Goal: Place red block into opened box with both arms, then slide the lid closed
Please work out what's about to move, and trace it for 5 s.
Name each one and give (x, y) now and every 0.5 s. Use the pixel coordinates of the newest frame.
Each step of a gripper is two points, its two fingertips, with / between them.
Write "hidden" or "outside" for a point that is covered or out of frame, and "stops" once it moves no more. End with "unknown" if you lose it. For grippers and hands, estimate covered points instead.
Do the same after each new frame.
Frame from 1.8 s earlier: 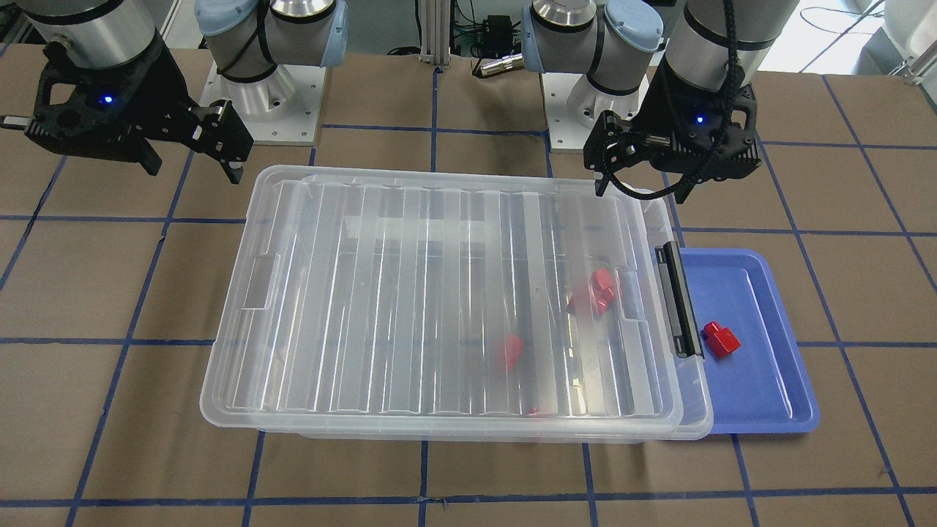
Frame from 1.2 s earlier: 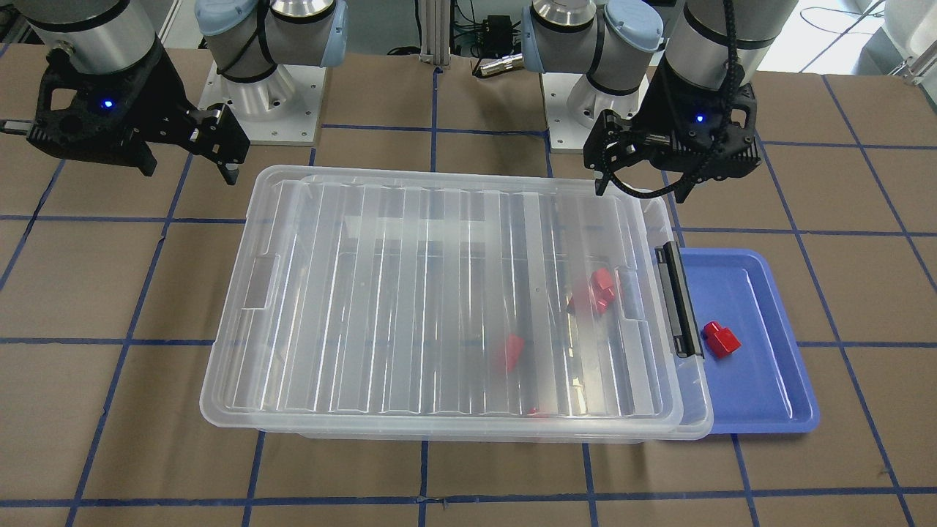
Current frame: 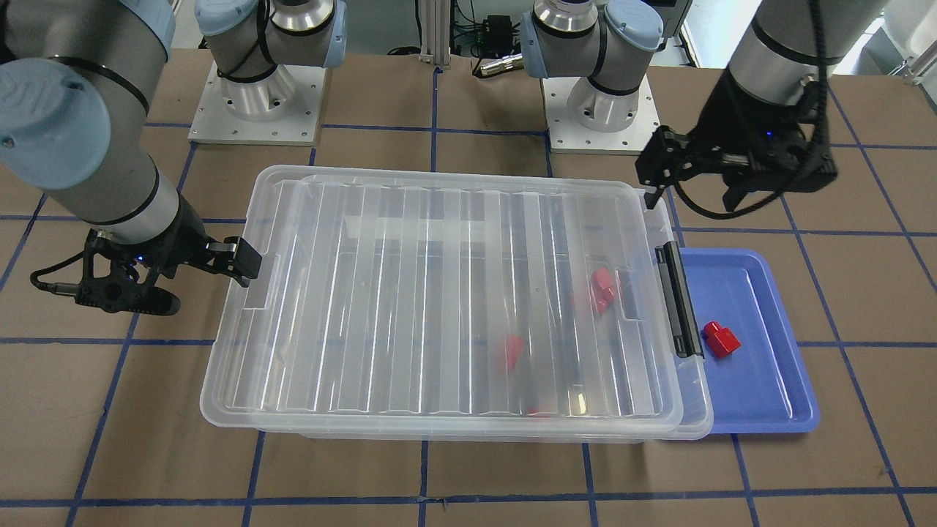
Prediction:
red block: (720, 340) (720, 340) (720, 340) (720, 340) (724, 340) (734, 340) (743, 340) (734, 333) (688, 314) (642, 295) (621, 303)
clear ribbed plastic lid: (445, 299) (445, 299) (420, 298) (391, 298) (366, 297) (346, 297) (326, 296) (313, 296) stops
robot's left gripper: (721, 206)/(649, 204) (795, 254)/(741, 265) (790, 292)/(747, 309) (769, 307)/(730, 325) (751, 315)/(715, 333) (743, 327)/(706, 341) (726, 335)/(710, 341) (764, 328)/(748, 334) (748, 295)/(728, 299) (648, 285)/(625, 286) (619, 300)/(597, 300)
robot's right gripper: (244, 276)/(175, 267) (250, 295)/(184, 287) (233, 300)/(168, 290) (204, 302)/(140, 291) (153, 300)/(86, 291) (125, 303)/(53, 295) (105, 301)/(33, 295) (100, 300)/(27, 294) (93, 299)/(18, 293) (87, 299)/(11, 292) (70, 299)/outside

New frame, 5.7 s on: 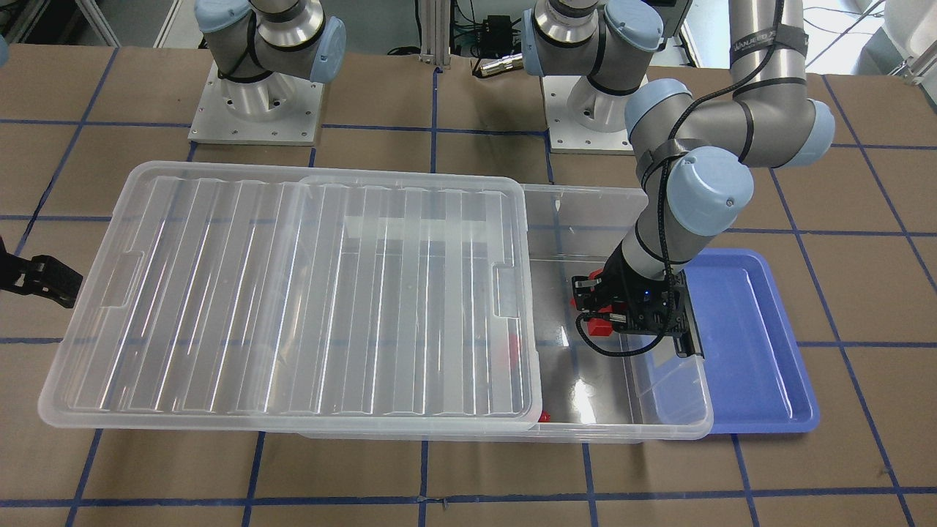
red block: (599, 322) (591, 329) (586, 336) stops
clear ribbed plastic lid: (309, 296) (309, 296) (309, 296) (309, 296) (309, 296) (309, 296) (310, 296) (312, 296) (324, 296) (345, 297) (387, 298)
robot's left gripper: (606, 316)/(586, 315) (595, 324)/(576, 323) (599, 332)/(572, 331) (623, 335)/(569, 333) (642, 303)/(583, 301) (682, 232)/(613, 229) (705, 188)/(631, 186) stops
robot's right gripper: (68, 300)/outside (82, 307)/(5, 301) (82, 308)/(6, 302) (84, 308)/(8, 302) (68, 305)/outside (46, 302)/outside (62, 294)/outside (83, 289)/(18, 279) (90, 285)/(25, 276) (112, 288)/(47, 280) (158, 292)/(93, 283)

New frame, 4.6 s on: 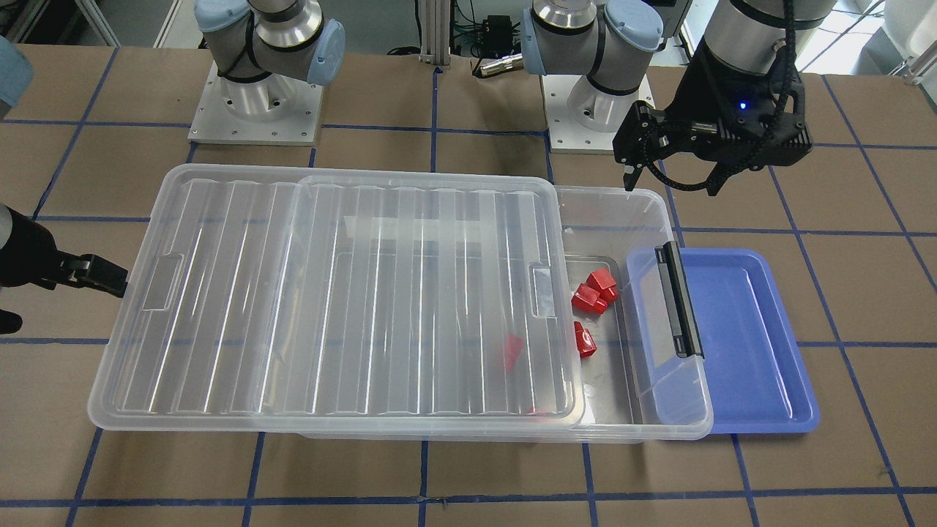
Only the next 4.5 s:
clear ribbed plastic lid: (348, 297) (394, 299) (438, 300) (443, 300) stops
robot's left gripper: (705, 191)/(630, 187) (705, 190)/(630, 186) (705, 189)/(630, 184) (706, 186)/(631, 183) (706, 184)/(631, 180) (706, 185)/(631, 182) (707, 186)/(632, 182) (706, 182)/(631, 180) (697, 198)/(624, 196) (675, 201)/(602, 200)
robot's right gripper: (120, 289)/(54, 281) (165, 293)/(100, 283) (213, 295)/(148, 283) (221, 295)/(156, 283) (197, 268)/(126, 255) (212, 210)/(139, 198) (237, 198)/(166, 185) (226, 194)/(153, 179) (222, 191)/(148, 176) (221, 188)/(147, 172)

